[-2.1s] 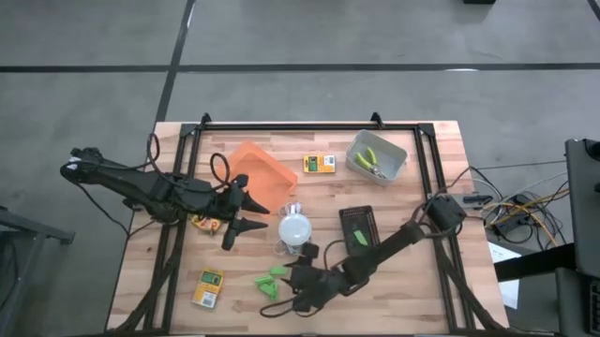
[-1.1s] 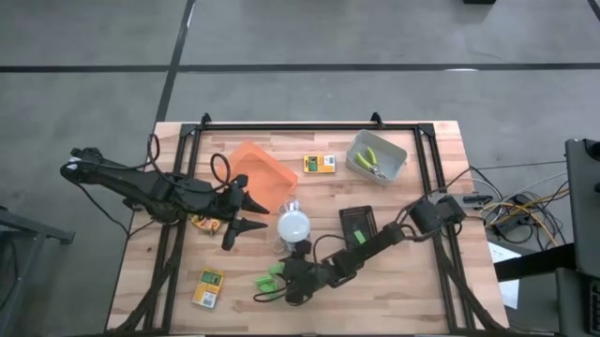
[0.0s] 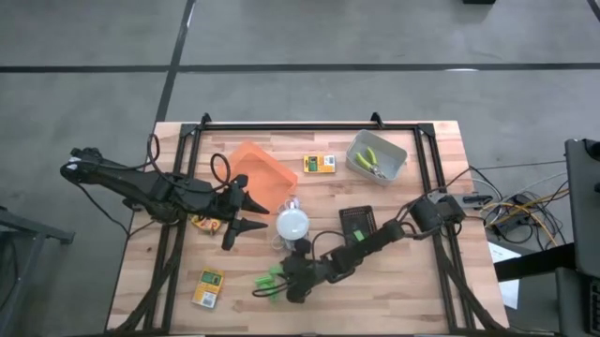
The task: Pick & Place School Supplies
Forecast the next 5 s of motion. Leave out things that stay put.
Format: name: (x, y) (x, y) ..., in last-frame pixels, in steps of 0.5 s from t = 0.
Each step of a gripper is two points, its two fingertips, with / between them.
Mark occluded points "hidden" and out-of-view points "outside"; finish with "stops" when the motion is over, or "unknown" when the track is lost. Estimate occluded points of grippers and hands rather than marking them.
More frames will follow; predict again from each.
green highlighter: (277, 270) (275, 267) (273, 265) (271, 262) (293, 236) (337, 225) (355, 223) (356, 225) hidden hidden hidden
white desk lamp: (291, 226) (291, 225) (292, 225) (292, 225) (297, 242) stops
robot's right gripper: (280, 277)/(281, 267) (280, 275)/(281, 270) (278, 272)/(278, 267) (270, 265)/(272, 260) (295, 241)/(296, 234) (337, 227)/(340, 223) (355, 227)/(358, 224) (355, 229)/(359, 227) (353, 229)/(357, 228) stops

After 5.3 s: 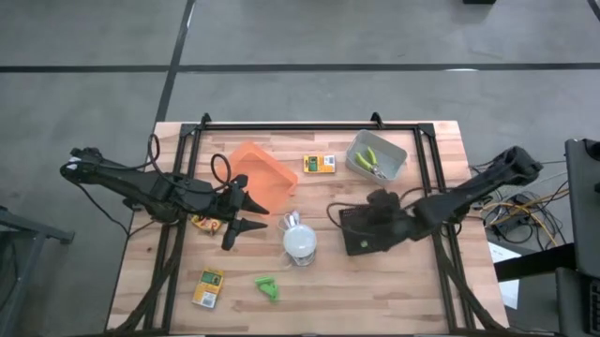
white desk lamp: (298, 240) (298, 240) (298, 240) (298, 240) (298, 240) (296, 235) (291, 222) (290, 216) stops
robot's right gripper: (350, 212)/(356, 208) (347, 239)/(349, 230) (333, 278)/(334, 269) (307, 279)/(311, 270) (302, 271)/(308, 265) (302, 266)/(307, 260) (298, 247)/(304, 242) (298, 244)/(304, 238) (319, 241)/(325, 233) (346, 256)/(349, 245) (349, 265)/(348, 254)

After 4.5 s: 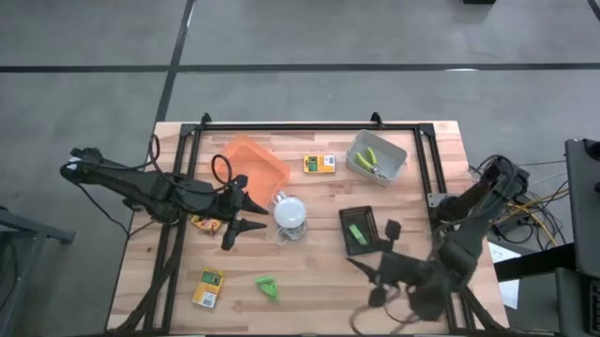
robot's left gripper: (268, 214)/(267, 226) (268, 214)/(267, 226) (268, 214)/(267, 226) (268, 214)/(267, 226) (268, 214)/(267, 226) (263, 217)/(262, 229) (249, 231)/(250, 242) (252, 250)/(254, 260) (253, 268)/(254, 279) (257, 276)/(259, 287) (257, 274)/(259, 285)
robot's right gripper: (346, 256)/(349, 245) (349, 265)/(348, 254) (334, 252)/(335, 240) (326, 252)/(327, 240) stops

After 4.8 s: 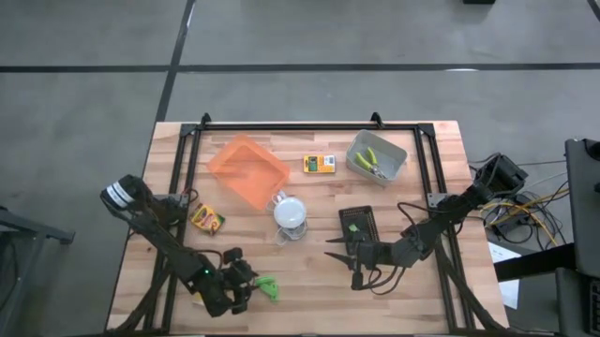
green highlighter: (263, 280) (263, 276) (263, 273) (264, 272) (265, 269) (265, 267) (265, 262) (263, 253) (266, 253) (271, 255) (276, 256)
robot's left gripper: (257, 276)/(259, 287) (257, 269)/(259, 280) (258, 269)/(260, 277) (257, 266)/(260, 276) (258, 265)/(260, 273) (260, 267)/(260, 272) (261, 260)/(261, 265) (258, 251)/(258, 257) (258, 261)/(257, 267) (261, 255)/(261, 261) (271, 258)/(271, 262)

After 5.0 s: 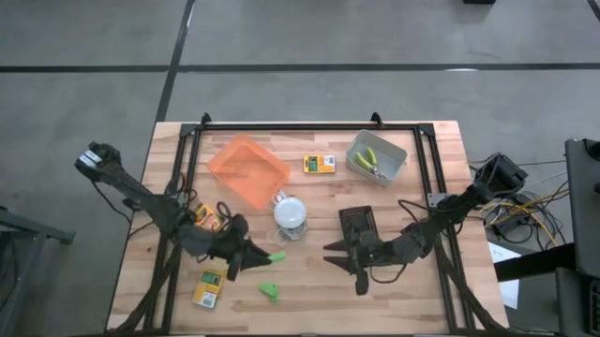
green highlighter: (276, 256) (282, 260) (289, 262) stops
robot's left gripper: (271, 258)/(271, 262) (275, 263)/(274, 264) (284, 263)/(285, 265) stops
robot's right gripper: (323, 258)/(323, 250) (320, 254)/(320, 244) (317, 253)/(317, 244) (317, 259)/(316, 251) (312, 249)/(312, 241) (311, 248)/(311, 239) (310, 247)/(310, 238) (310, 250)/(309, 234) (301, 256)/(300, 240) (296, 258)/(295, 242) (296, 270)/(293, 256)

